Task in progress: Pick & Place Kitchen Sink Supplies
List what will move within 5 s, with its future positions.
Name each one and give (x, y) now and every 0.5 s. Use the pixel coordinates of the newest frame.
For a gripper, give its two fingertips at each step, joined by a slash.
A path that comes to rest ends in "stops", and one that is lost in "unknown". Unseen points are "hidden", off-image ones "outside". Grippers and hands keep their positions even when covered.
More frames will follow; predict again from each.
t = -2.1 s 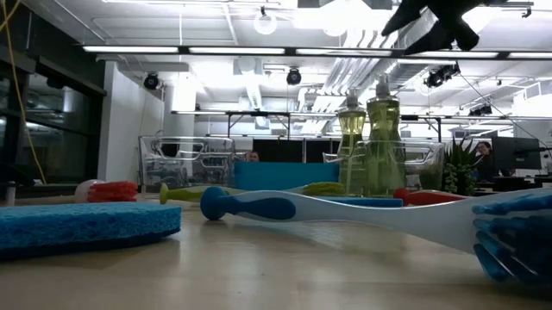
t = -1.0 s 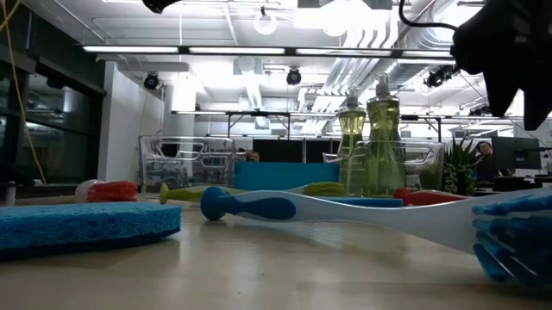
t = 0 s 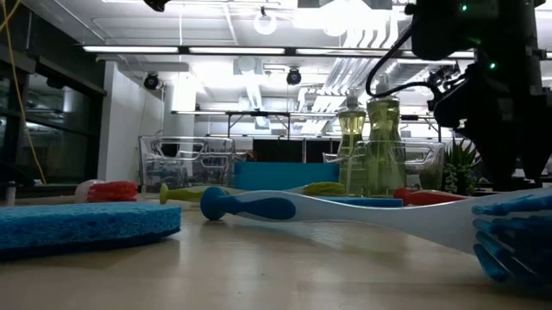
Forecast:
blue sponge: hidden hidden hidden (499, 193) (501, 184) (503, 176) (479, 146) (407, 83) (358, 34) (348, 13) (347, 9)
robot's right gripper: (502, 191)/(532, 183) (485, 201)/(524, 191) (491, 230)/(533, 225) (501, 230)/(532, 225) (507, 228)/(528, 224) (510, 211)/(517, 211) (448, 170)/(451, 172) (357, 78)/(358, 81) (325, 19)/(325, 22) outside outside

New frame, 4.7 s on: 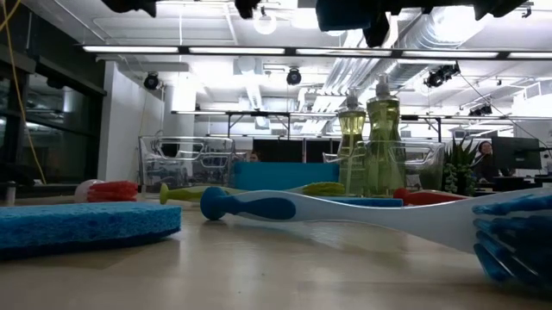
blue sponge: (347, 8) (347, 9) (348, 10) (348, 10) (348, 10) (347, 11) (332, 18) (305, 40) (283, 82) (274, 129) (271, 154)
robot's left gripper: outside outside outside outside outside outside outside (300, 9)/(300, 9) (279, 64)/(279, 64) (274, 107)/(274, 107) (272, 133)/(272, 132)
robot's right gripper: outside outside outside outside outside outside/(321, 0) outside/(324, 30) (348, 17)/(346, 54) (344, 22)/(346, 58) (342, 26)/(346, 60) (340, 28)/(346, 62)

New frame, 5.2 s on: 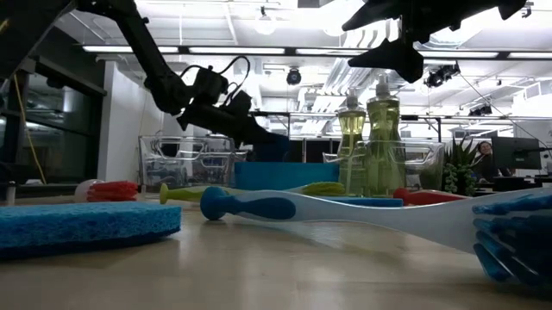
blue sponge: (271, 158) (271, 162) (271, 164) (273, 164) (268, 170) hidden hidden hidden hidden hidden hidden
robot's left gripper: (271, 137)/(271, 136) (270, 146)/(270, 146) (271, 145)/(271, 145) (271, 145)/(272, 144) (272, 143)/(274, 140) (273, 121)/(274, 117) (271, 66)/(270, 61) (281, 9)/(276, 1) (278, 26)/(270, 15) (269, 47)/(262, 38) (269, 46)/(264, 38)
robot's right gripper: (340, 28)/(346, 62) (340, 29)/(346, 62) (341, 29)/(347, 62) (341, 29)/(347, 62) (341, 29)/(347, 63) (341, 29)/(347, 63) (341, 30)/(347, 63) (344, 39)/(351, 71) (356, 51)/(359, 82) (378, 74)/(376, 101) (422, 125)/(434, 146)

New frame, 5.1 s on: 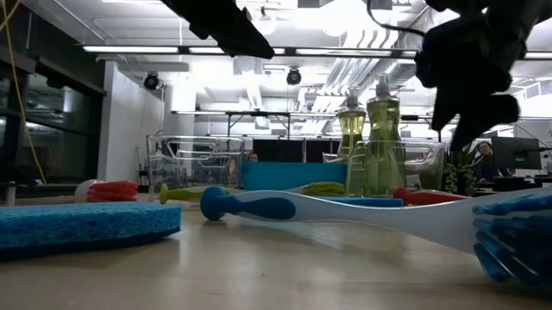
red and white dish brush: (493, 203) (493, 203) (493, 203) (494, 203) (483, 178) (425, 116) (374, 34) (373, 1) (356, 7) (336, 12) (314, 16)
robot's left gripper: (269, 46)/(264, 39) (269, 47)/(264, 41) (270, 47)/(264, 41) (269, 47)/(263, 41) (270, 46)/(264, 40) (279, 33)/(274, 26) outside outside outside outside outside
robot's right gripper: (433, 131)/(450, 152) (497, 171)/(524, 192) (518, 225)/outside (548, 236)/outside (501, 196)/(507, 200) (400, 113)/(402, 121) (352, 16)/(352, 25) outside outside outside (292, 1)/(292, 6)

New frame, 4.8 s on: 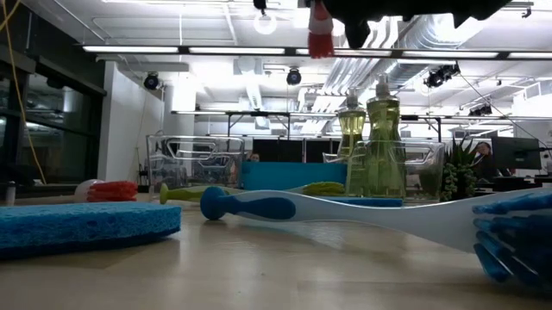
red and white dish brush: (321, 12) (307, 20) (309, 24) (309, 28) (305, 33) (289, 50) (247, 60) (212, 81) (210, 112) (208, 131) (205, 139)
robot's left gripper: outside outside outside outside outside outside (262, 4)/(261, 0) (238, 63)/(236, 65) (234, 99)/(231, 100) (230, 122)/(226, 124) (221, 130)/(217, 132)
robot's right gripper: outside (291, 5)/(290, 11) (292, 10)/(291, 16) (292, 12)/(291, 21) outside/(291, 24) outside/(312, 26) (323, 4)/(323, 35) (322, 11)/(324, 41) (321, 15)/(325, 44) (321, 15)/(327, 44) (323, 16)/(330, 45)

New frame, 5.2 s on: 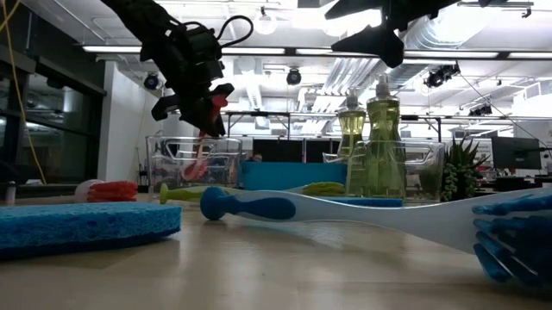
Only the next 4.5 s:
red and white dish brush: (204, 140) (206, 168) stops
robot's left gripper: (221, 130)/(217, 132) (218, 133)/(206, 137) (215, 130)/(202, 134) (206, 106)/(194, 108) (177, 83)/(159, 79) (165, 72)/(139, 70) (158, 65)/(129, 65) (166, 92)/(136, 89) (146, 135)/(112, 130) (119, 174)/(84, 169)
robot's right gripper: (323, 17)/(330, 46) (325, 21)/(331, 50) (325, 22)/(332, 50) (326, 23)/(332, 51) (326, 24)/(332, 52) (327, 28)/(334, 55) (328, 29)/(334, 56) (329, 32)/(335, 58) stops

